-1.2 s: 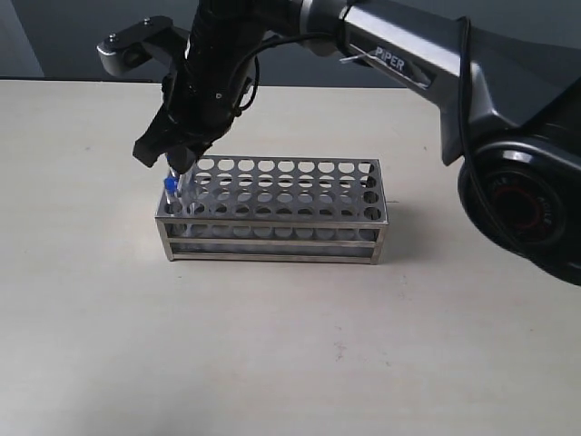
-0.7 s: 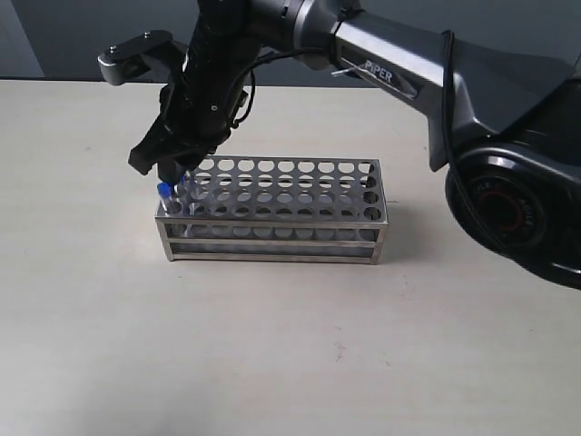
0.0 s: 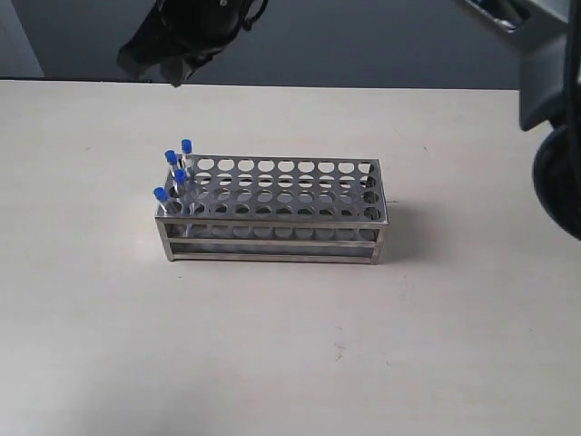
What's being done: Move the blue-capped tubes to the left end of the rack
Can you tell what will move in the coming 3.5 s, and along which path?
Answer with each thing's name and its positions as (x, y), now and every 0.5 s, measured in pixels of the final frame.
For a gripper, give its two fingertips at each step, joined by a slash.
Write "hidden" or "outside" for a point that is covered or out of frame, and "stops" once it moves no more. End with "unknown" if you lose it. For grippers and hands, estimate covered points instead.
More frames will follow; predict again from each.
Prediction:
robot's right gripper: (162, 79)/(170, 74) (225, 22)/(234, 16) (439, 95)/(450, 87) (545, 112)/(560, 108) outside outside stops

